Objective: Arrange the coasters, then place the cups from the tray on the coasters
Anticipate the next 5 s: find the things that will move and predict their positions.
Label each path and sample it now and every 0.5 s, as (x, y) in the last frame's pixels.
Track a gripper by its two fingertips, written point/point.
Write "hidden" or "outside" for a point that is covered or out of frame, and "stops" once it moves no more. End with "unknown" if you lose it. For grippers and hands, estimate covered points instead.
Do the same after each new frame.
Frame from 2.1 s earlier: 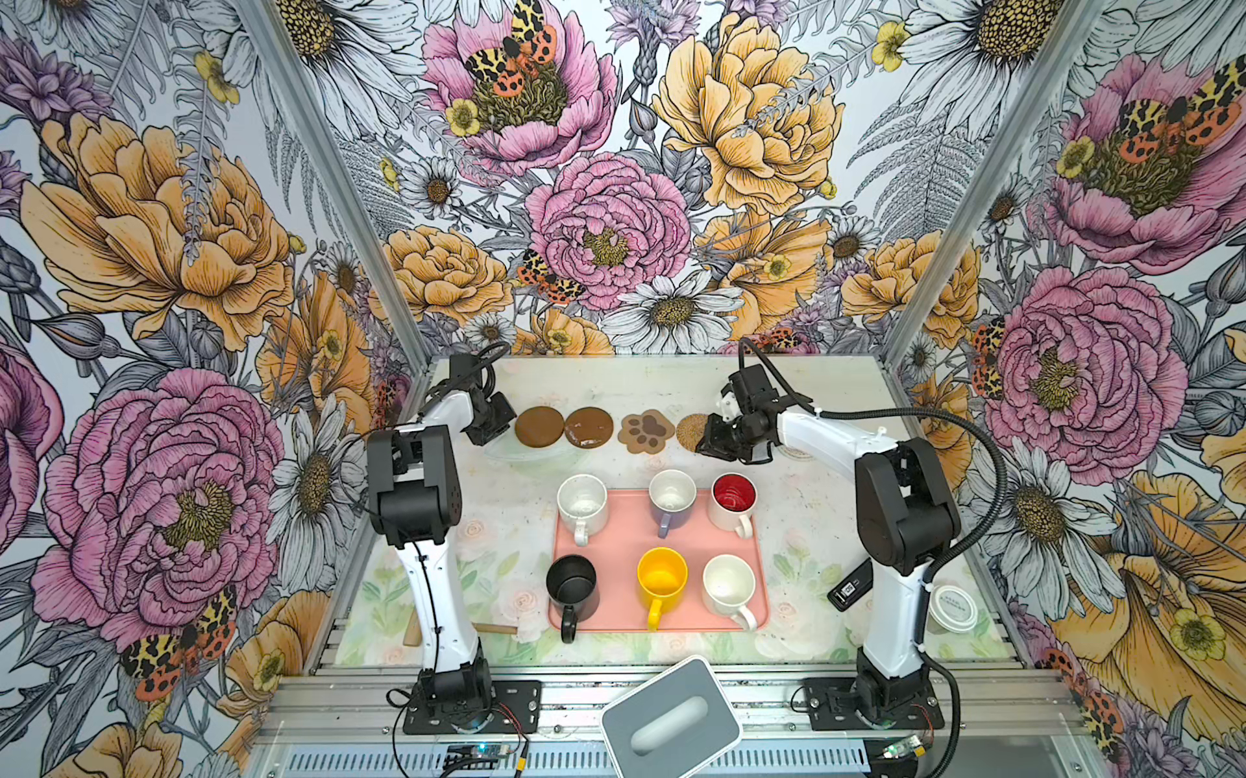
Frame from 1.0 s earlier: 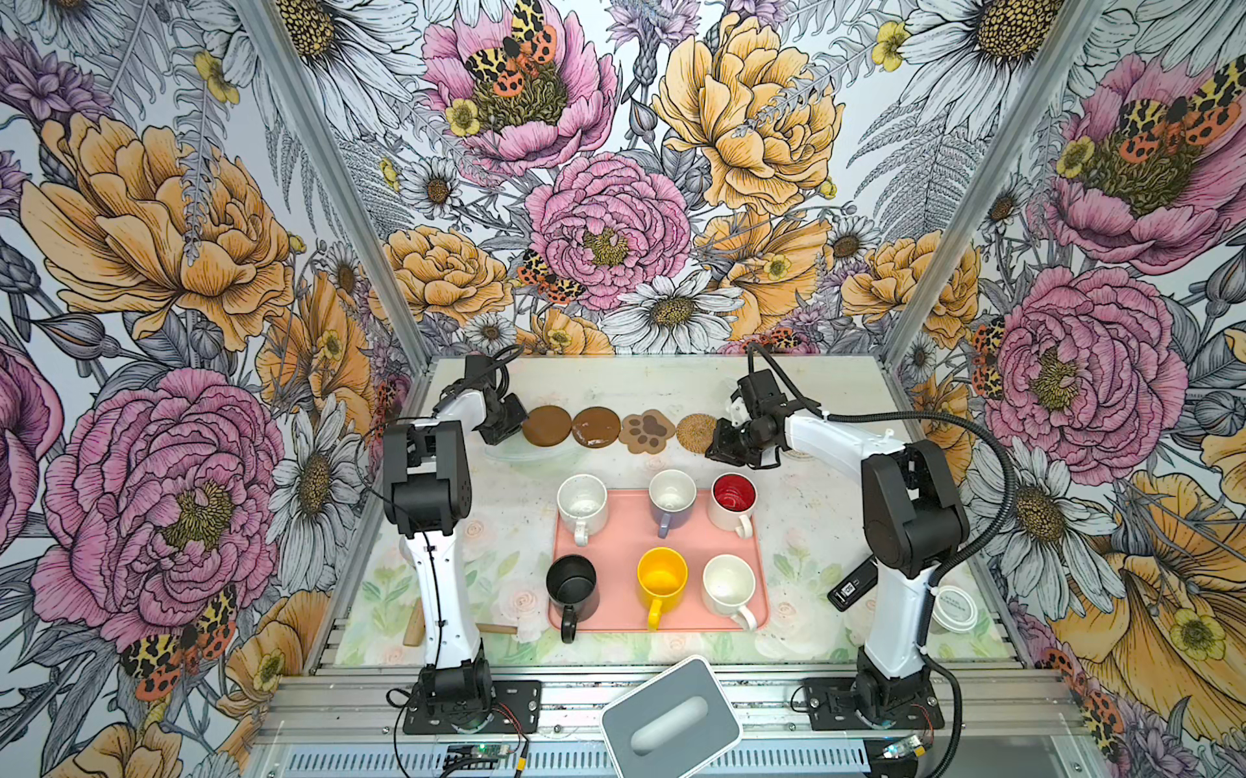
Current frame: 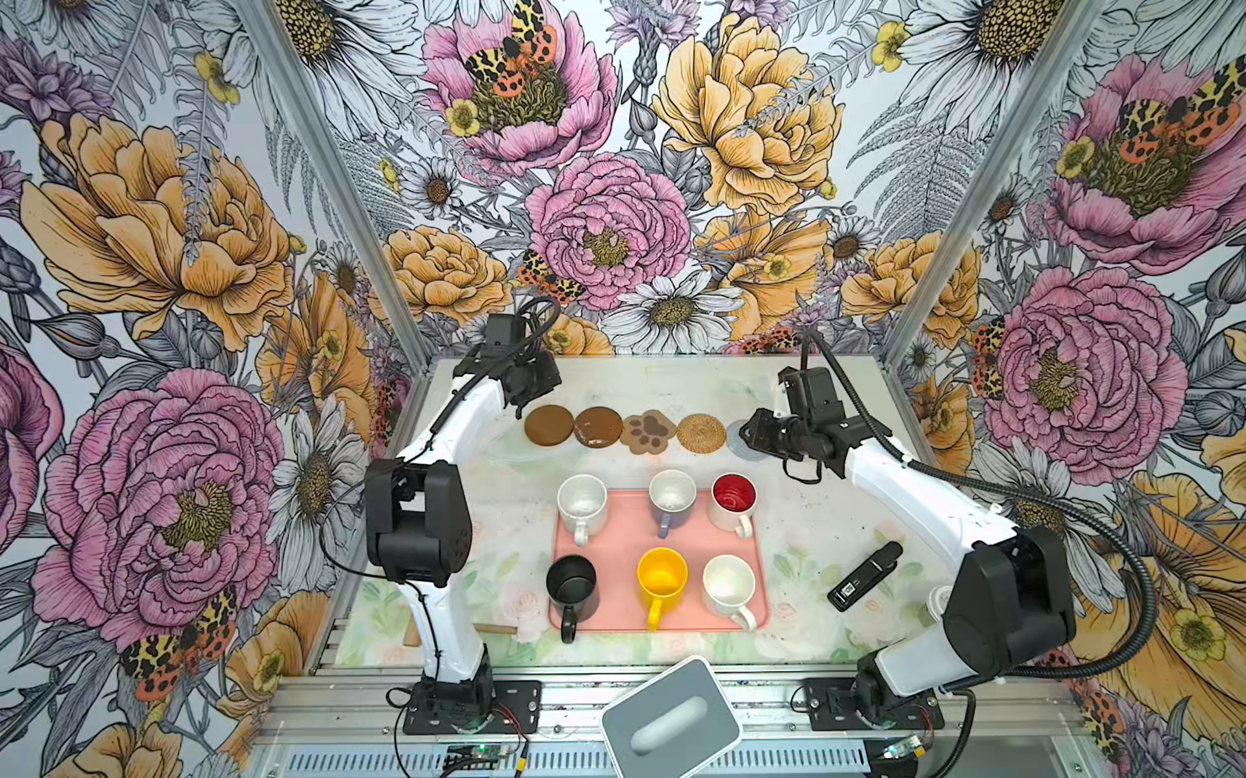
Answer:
white mug with red interior: (732, 502) (732, 502) (732, 502) (732, 502) (732, 502) (730, 498) (734, 495) (737, 489) (751, 472) (792, 431) (809, 422)
left gripper: (543, 395)/(559, 385) (627, 422)/(652, 416) (627, 461)/(654, 459) (613, 455)/(642, 453) (611, 451)/(639, 449) (613, 451)/(640, 449) (613, 451)/(641, 449) (613, 451)/(641, 449) (613, 451)/(640, 449) (609, 453)/(636, 451) (598, 451)/(627, 449)
right gripper: (742, 438)/(750, 426) (759, 479)/(763, 460) (749, 516)/(757, 495) (741, 530)/(752, 513) (736, 527)/(751, 519) (734, 523)/(744, 519) (732, 521)/(740, 519) (733, 518)/(741, 516) (747, 501)/(754, 499) (786, 460)/(794, 458) (802, 445)/(810, 443)

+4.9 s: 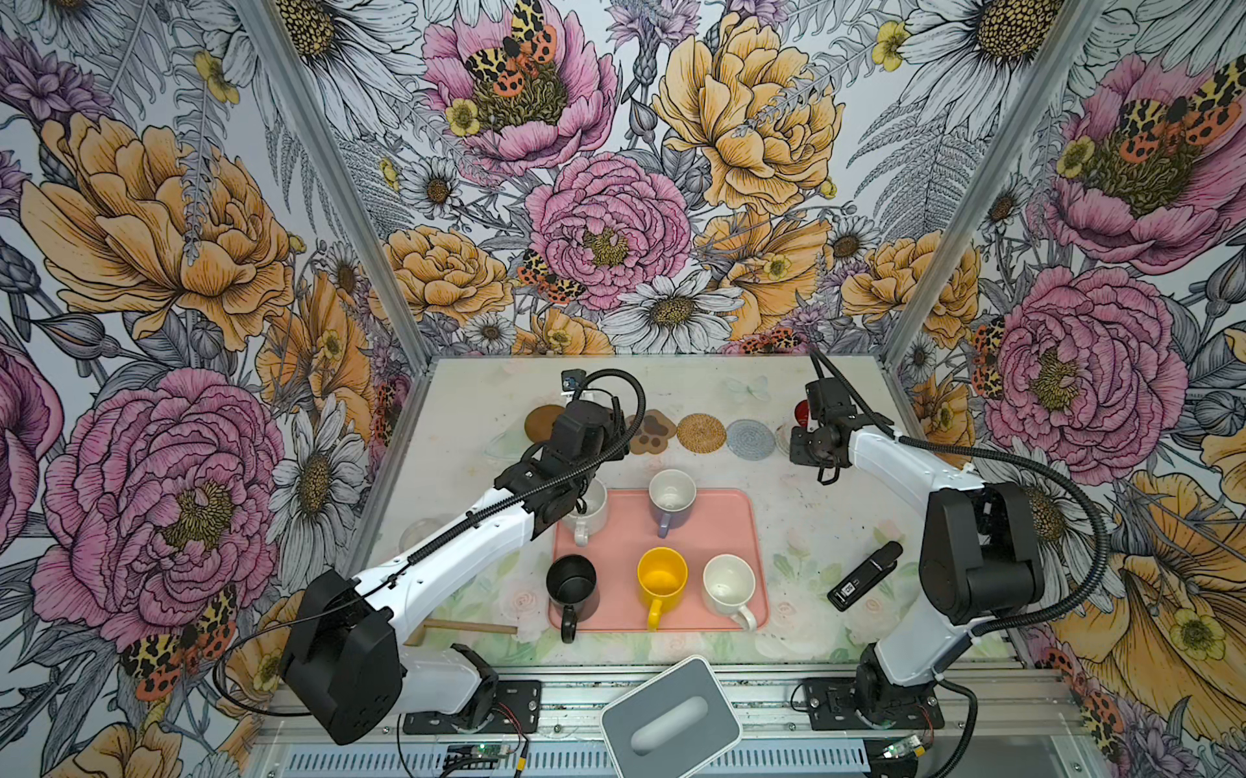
left gripper: (598, 451)/(627, 449) (597, 450)/(626, 448) (596, 449)/(625, 447) (594, 449)/(624, 447) (592, 449)/(622, 447) (589, 452)/(618, 450) (582, 454)/(611, 452) (574, 467)/(604, 465) (572, 495)/(600, 494) (571, 518)/(597, 518) (573, 526)/(596, 526)
right gripper: (802, 445)/(810, 443) (800, 443)/(808, 441) (798, 442)/(806, 440) (798, 443)/(806, 441) (797, 443)/(809, 442) (791, 440)/(808, 434) (748, 435)/(757, 417) (730, 441)/(734, 417) stops

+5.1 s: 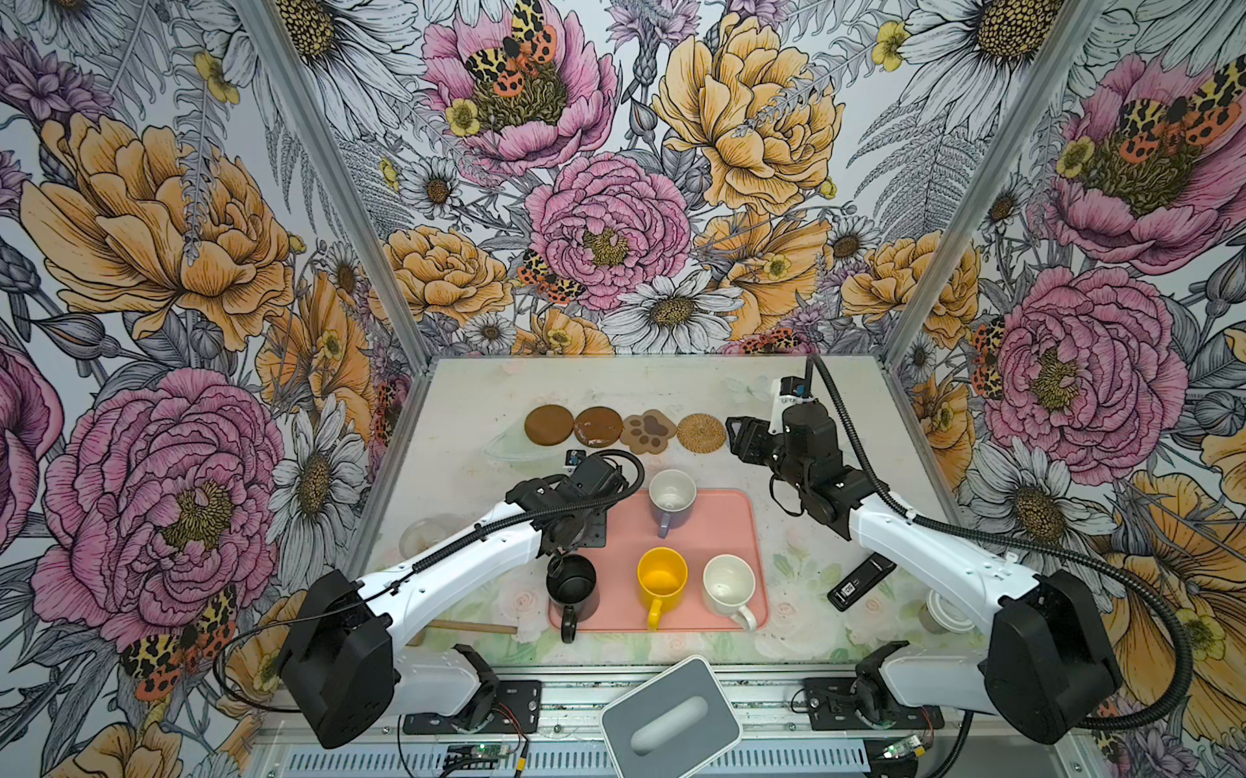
left gripper: (574, 527)/(596, 527) (578, 531)/(594, 531) (580, 529)/(588, 529) (580, 529)/(588, 529) (578, 529)/(586, 529) (569, 518)/(576, 518) (556, 476)/(564, 476) (545, 432)/(553, 432) stops

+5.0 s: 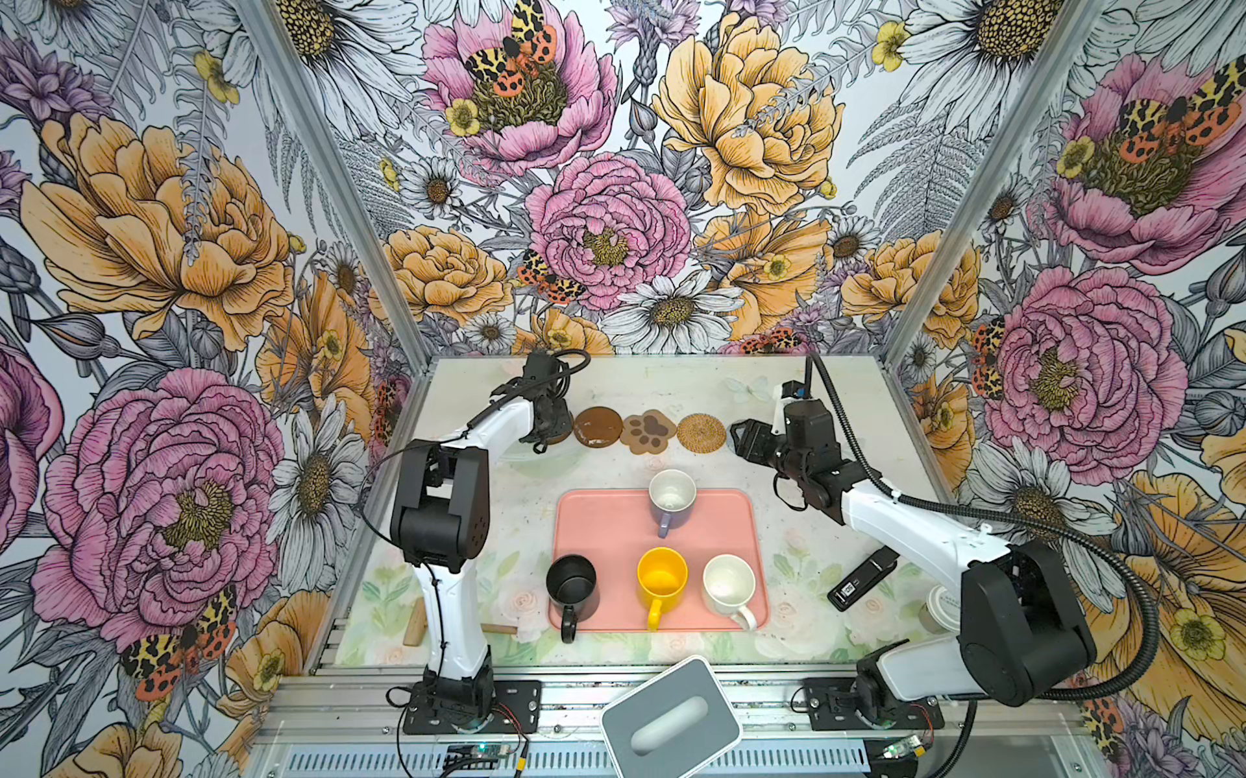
left gripper: (545, 426)/(553, 426) (545, 426)/(553, 426) (541, 426)/(559, 426) (548, 418)/(572, 416) (579, 436)/(607, 435) (585, 448)/(614, 446) (584, 456)/(613, 454) (573, 459)/(602, 457) (566, 459)/(595, 457) stops
right gripper: (736, 449)/(736, 426) (734, 449)/(734, 426) (734, 449)/(734, 426) (736, 448)/(736, 424) (731, 450)/(731, 426) (704, 480)/(707, 456) (670, 516)/(678, 492) (658, 533)/(667, 514) (656, 532)/(671, 520) (673, 530)/(684, 523) (683, 527)/(691, 523)

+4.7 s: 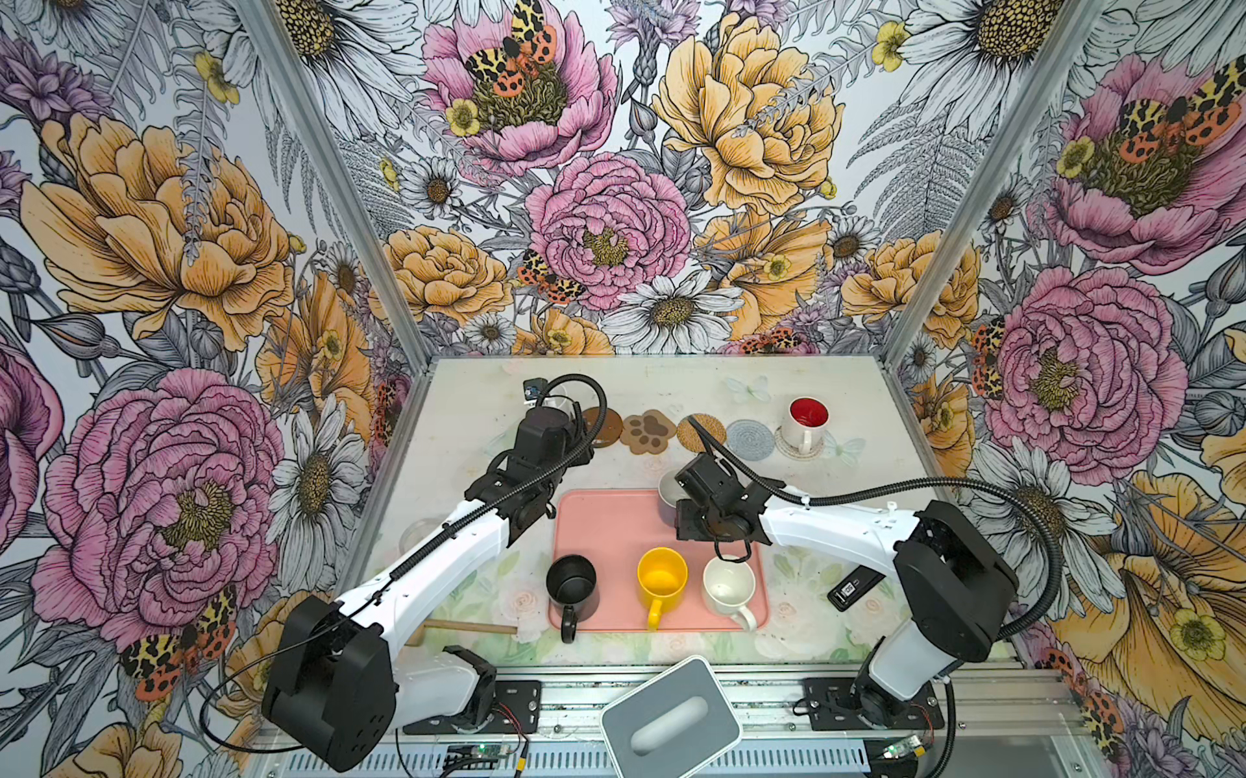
lavender mug with white interior: (681, 500) (683, 499) (689, 497) (693, 493) (710, 467) (740, 428) (757, 410) (755, 416) stops
right gripper: (679, 529)/(689, 523) (683, 526)/(691, 523) (685, 525)/(692, 521) (689, 520)/(697, 516) (705, 495)/(713, 491) (733, 454)/(740, 451) (749, 434)/(757, 430) (747, 437)/(755, 433) stops

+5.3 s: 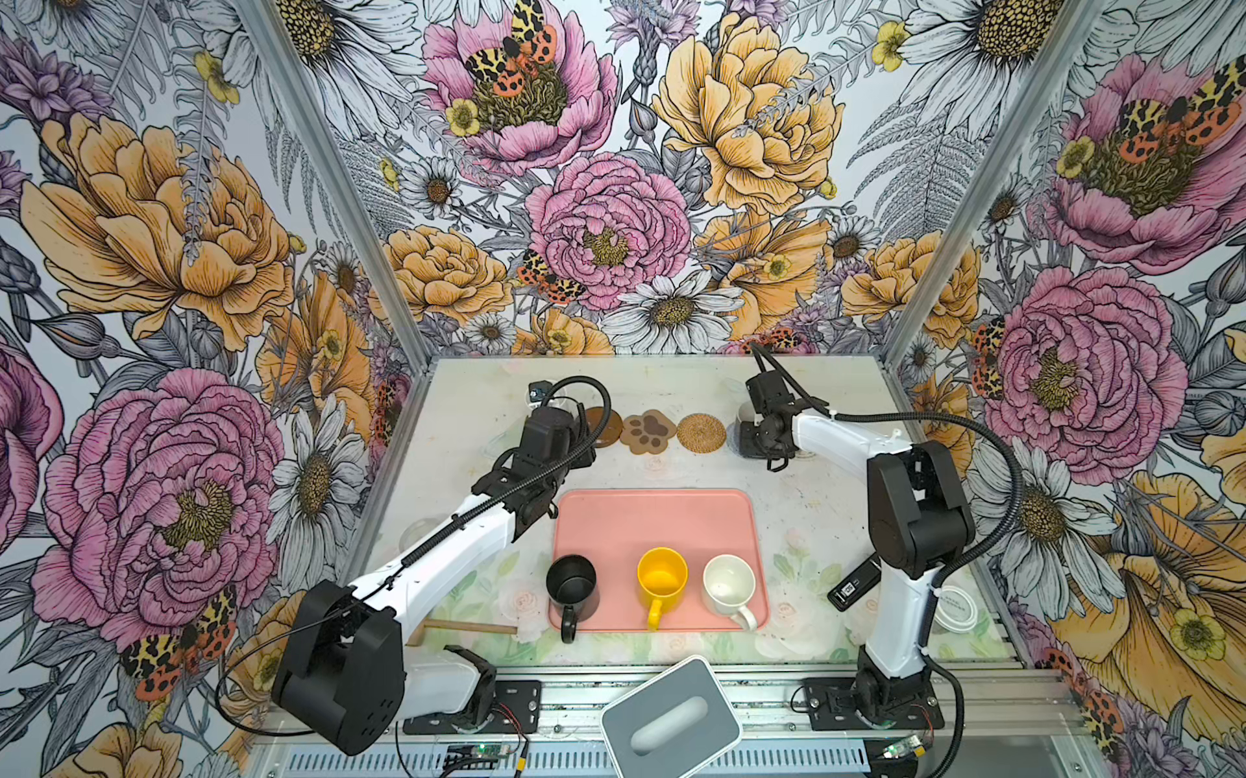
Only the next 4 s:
left gripper: (565, 459)/(594, 457) (565, 459)/(594, 457) (562, 458)/(591, 456) (563, 462)/(592, 460) (559, 498)/(589, 497) (546, 562)/(577, 562) (552, 605)/(581, 605) (557, 623)/(582, 623) (558, 626)/(580, 626)
right gripper: (746, 447)/(753, 443) (743, 447)/(756, 442) (745, 446)/(761, 439) (745, 435)/(756, 420) (740, 433)/(746, 411) (734, 436)/(736, 413) (727, 438)/(729, 415) stops

